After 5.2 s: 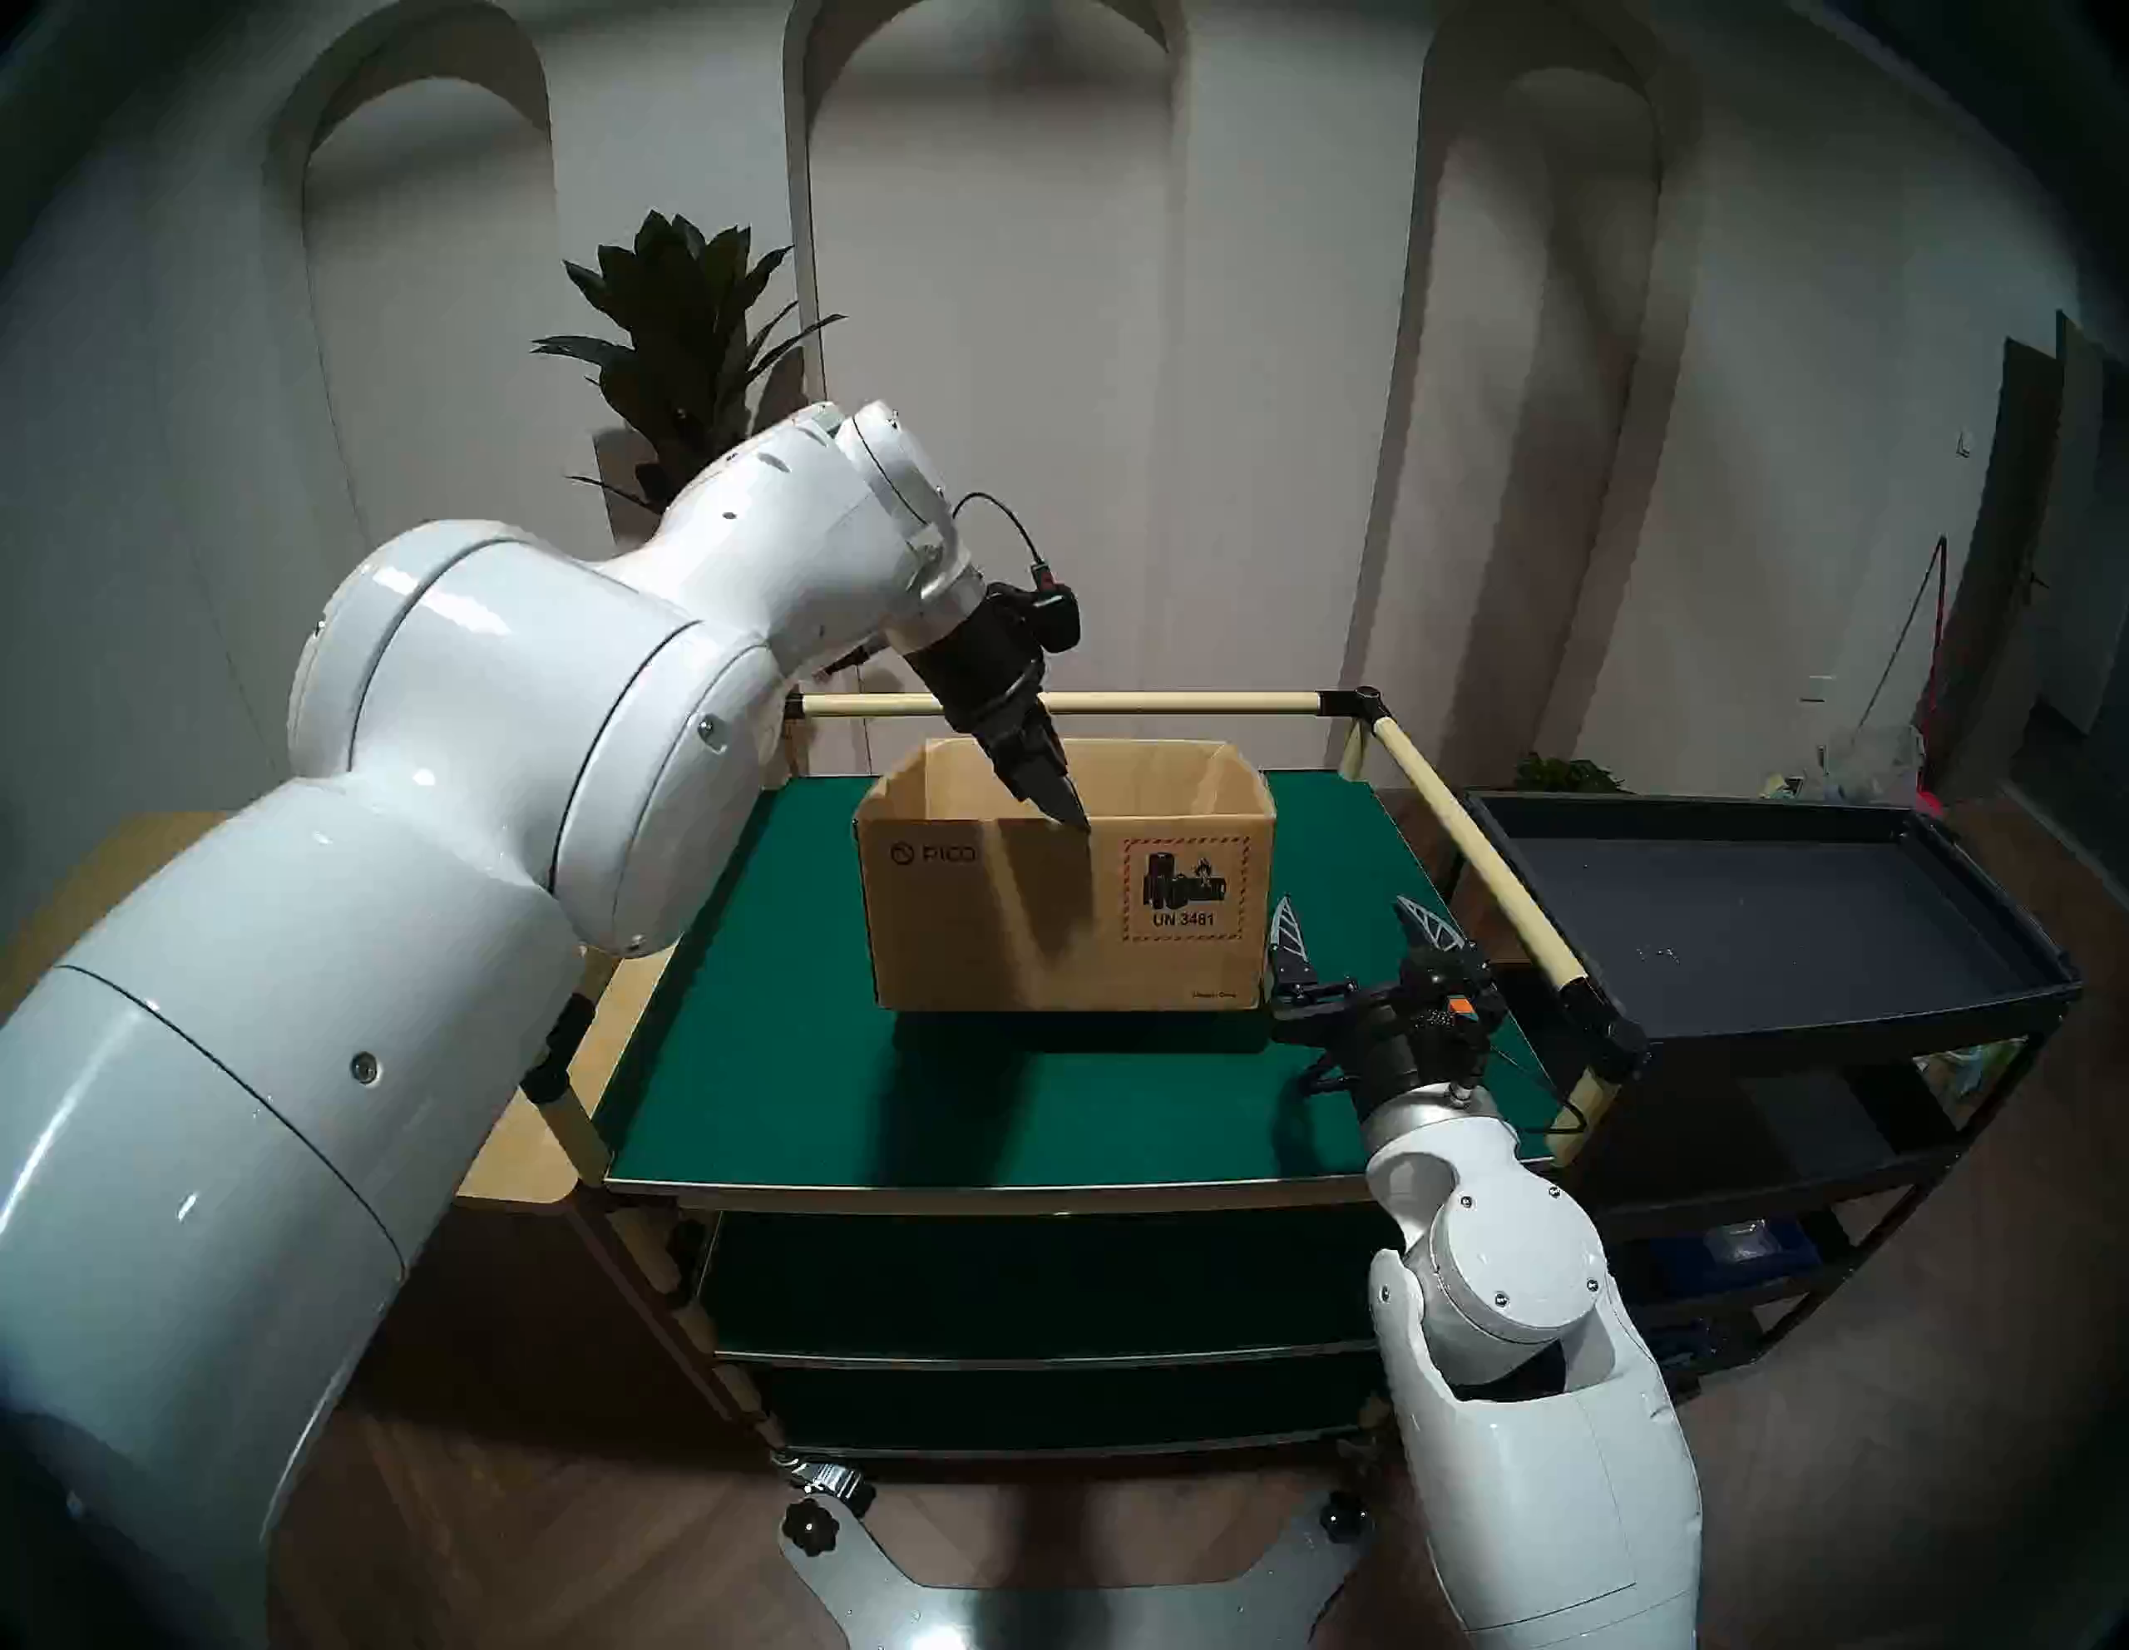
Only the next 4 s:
robot's left gripper: (1057, 767)/(1072, 821) (1070, 873)/(1085, 925) (1056, 857)/(1069, 910) (1159, 746)/(1180, 794) (1216, 465)/(1247, 509) (1132, 447)/(1174, 484) (1073, 489)/(1120, 519) (1000, 561)/(1049, 587) (921, 638)/(971, 660)

